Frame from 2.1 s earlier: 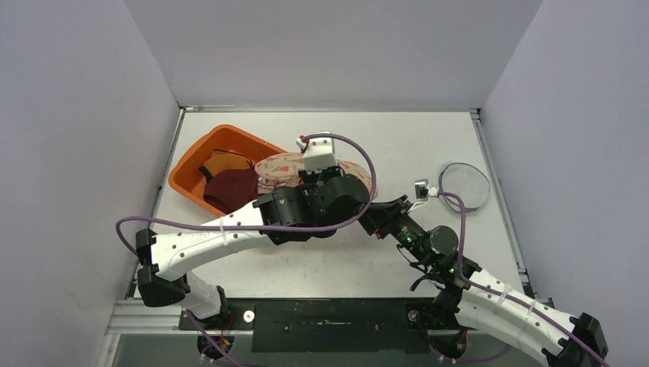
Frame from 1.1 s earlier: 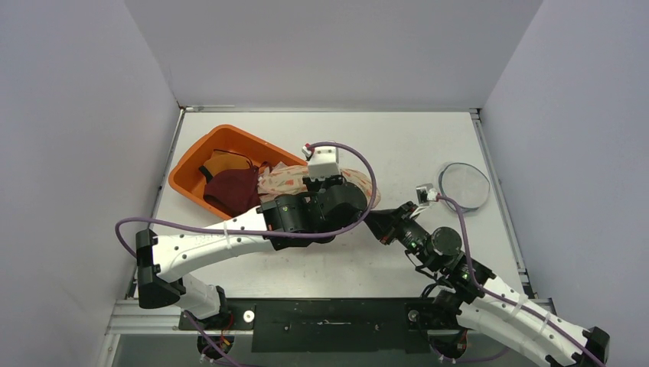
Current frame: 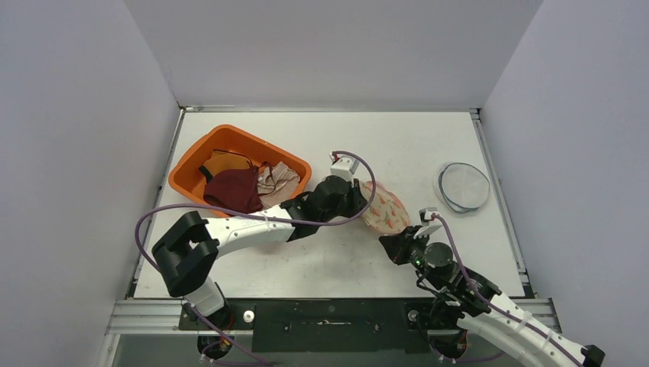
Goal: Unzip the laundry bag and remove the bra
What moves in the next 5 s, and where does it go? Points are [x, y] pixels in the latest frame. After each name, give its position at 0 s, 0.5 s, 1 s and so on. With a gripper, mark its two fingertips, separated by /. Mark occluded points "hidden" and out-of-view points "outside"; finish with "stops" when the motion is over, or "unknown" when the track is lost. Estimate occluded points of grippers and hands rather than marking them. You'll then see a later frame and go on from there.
patterned mesh laundry bag: [371, 204] [361, 202] [353, 206] [351, 208] [351, 210] [359, 208] [391, 219] [387, 225] [384, 228] [380, 225] [375, 223]
robot's left gripper: [364, 200]/[366, 200] [330, 223]/[356, 220] [330, 248]/[350, 238] [339, 249]/[349, 242] [343, 244]/[343, 244] [344, 237]/[344, 237] [344, 227]/[358, 225] [312, 248]/[333, 239] [332, 250]/[347, 240] [339, 242]/[339, 242] [332, 231]/[332, 231]
robot's right gripper: [380, 238]/[380, 238] [367, 242]/[367, 242] [350, 252]/[351, 252] [341, 255]/[341, 255] [348, 256]/[348, 256] [365, 253]/[365, 253] [357, 261]/[358, 261] [337, 256]/[338, 256] [335, 257]/[335, 257] [339, 256]/[339, 256] [360, 256]/[360, 256]

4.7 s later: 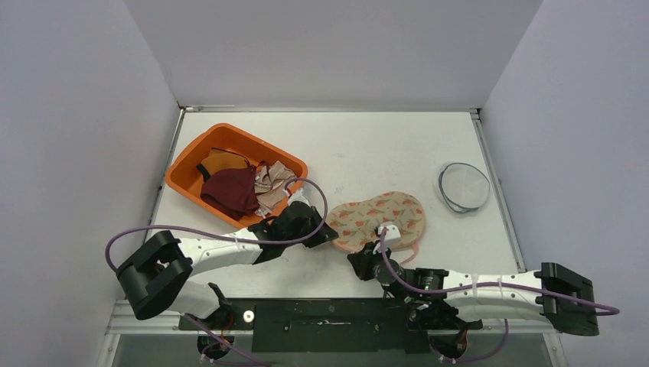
patterned mesh laundry bag: [377, 223] [373, 222] [371, 225] [365, 229] [362, 231] [363, 232] [360, 230] [357, 227] [354, 225] [348, 227] [347, 227]
robot's left gripper: [336, 234]/[336, 234] [329, 230]/[329, 230] [315, 225]/[336, 219] [316, 250]/[338, 240] [318, 250]/[330, 242] [324, 242]/[325, 242] [322, 238]/[322, 238] [310, 228]/[327, 217] [322, 249]/[344, 239] [327, 252]/[348, 238] [336, 238]/[337, 238]
robot's right gripper: [349, 255]/[349, 255] [363, 256]/[364, 256] [358, 258]/[358, 257] [335, 254]/[335, 254] [326, 255]/[326, 254] [334, 254]/[334, 254] [352, 253]/[352, 253] [361, 256]/[361, 255] [352, 258]/[352, 257] [337, 254]/[338, 254] [341, 253]/[341, 253]

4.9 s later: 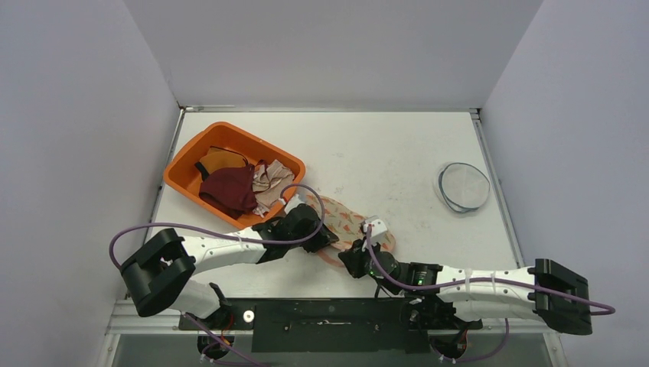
patterned mesh laundry bag: [347, 227] [348, 223] [350, 218] [345, 214] [340, 210] [339, 209] [339, 211] [345, 211] [360, 209] stops
robot's left gripper: [335, 240]/[337, 238] [336, 233]/[336, 233] [337, 229]/[337, 229] [327, 227]/[347, 215] [324, 244]/[346, 234] [328, 247]/[341, 240] [337, 239]/[338, 238] [338, 235]/[338, 234] [334, 229]/[355, 222] [322, 243]/[343, 235] [334, 243]/[340, 239]
robot's right gripper: [340, 253]/[340, 253] [351, 253]/[351, 253] [366, 254]/[367, 254] [362, 255]/[362, 255] [337, 254]/[337, 254] [333, 252]/[333, 252] [340, 252]/[341, 252] [359, 255]/[359, 255] [359, 258]/[359, 258] [340, 254]/[340, 254] [331, 253]/[332, 253]

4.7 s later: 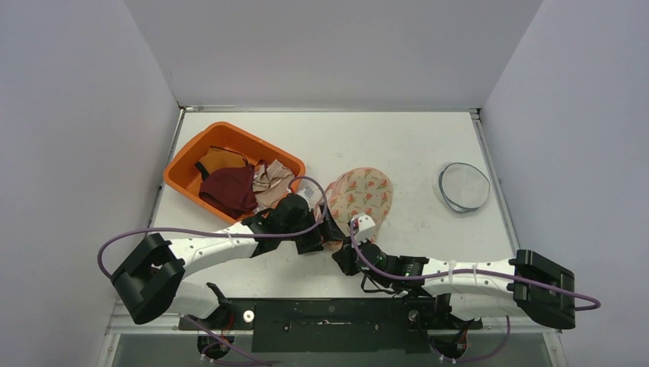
robot's left gripper: [325, 248]/[346, 239] [335, 240]/[335, 240] [335, 236]/[335, 236] [333, 227]/[342, 222] [323, 245]/[342, 234] [324, 238]/[331, 233] [328, 232]/[328, 232] [327, 232]/[327, 232] [328, 232]/[328, 232] [325, 243]/[325, 243] [321, 253]/[335, 244]
robot's right gripper: [333, 254]/[333, 254] [332, 253]/[332, 253] [346, 253]/[346, 253] [357, 253]/[357, 253] [341, 250]/[342, 250] [334, 249]/[334, 249] [340, 250]/[340, 249] [350, 254]/[351, 254] [342, 257]/[364, 253] [357, 248]/[375, 258] [368, 226]/[380, 239]

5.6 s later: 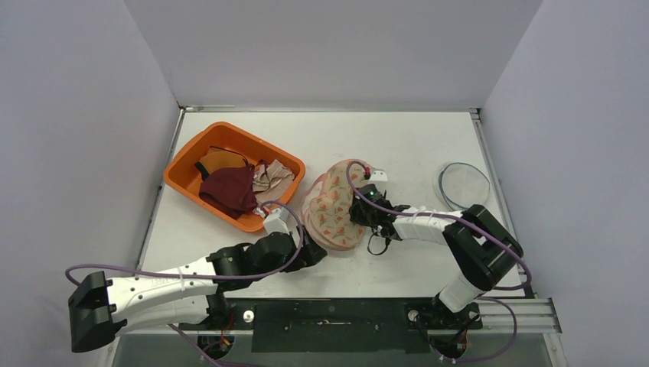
robot's left gripper: [306, 257]/[325, 253] [296, 254]/[316, 251] [273, 240]/[289, 234] [266, 244]/[283, 238] [268, 246]/[285, 239] [284, 245]/[303, 241] [299, 247]/[319, 243] [306, 245]/[326, 242] [314, 232]/[333, 227] [291, 231]/[306, 226] [283, 237]/[298, 230]
robot's right gripper: [354, 210]/[365, 211] [342, 214]/[368, 208] [306, 237]/[324, 226] [299, 231]/[307, 226] [315, 228]/[315, 228] [358, 228]/[358, 228] [395, 231]/[396, 231] [400, 225]/[420, 232] [356, 217]/[383, 216] [322, 218]/[341, 213] [312, 230]/[328, 225]

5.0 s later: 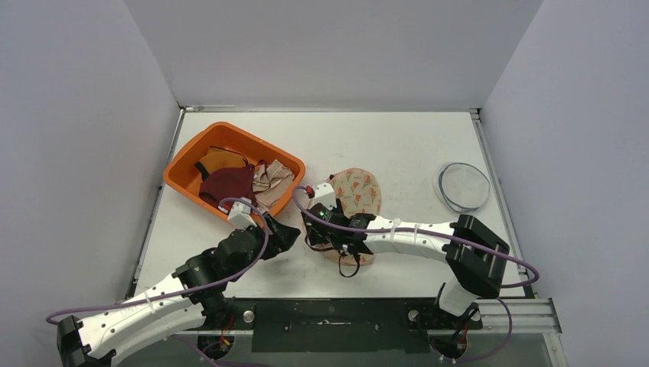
patterned mesh laundry bag: [347, 216] [347, 216] [353, 216] [363, 215] [372, 219] [373, 224] [373, 224] [371, 223] [359, 216] stops
navy blue bra: [349, 218] [349, 218] [349, 218] [349, 217] [353, 218] [353, 218] [352, 218] [349, 217] [339, 211] stops
robot's left gripper: [283, 237]/[298, 230] [282, 239]/[298, 232] [284, 239]/[300, 232] [296, 242]/[313, 236] [309, 238]/[326, 232] [311, 239]/[328, 233] [305, 237]/[322, 232] [278, 231]/[297, 225] [263, 219]/[283, 213] [256, 218]/[278, 212] [266, 215]/[286, 209]
robot's right gripper: [313, 230]/[328, 224] [321, 225]/[324, 224] [342, 209]/[343, 209] [415, 216]/[415, 216] [433, 226]/[434, 227] [425, 212]/[448, 228] [354, 222]/[376, 225] [361, 222]/[381, 227] [345, 211]/[364, 215] [352, 205]/[370, 207] [363, 241]/[382, 246]

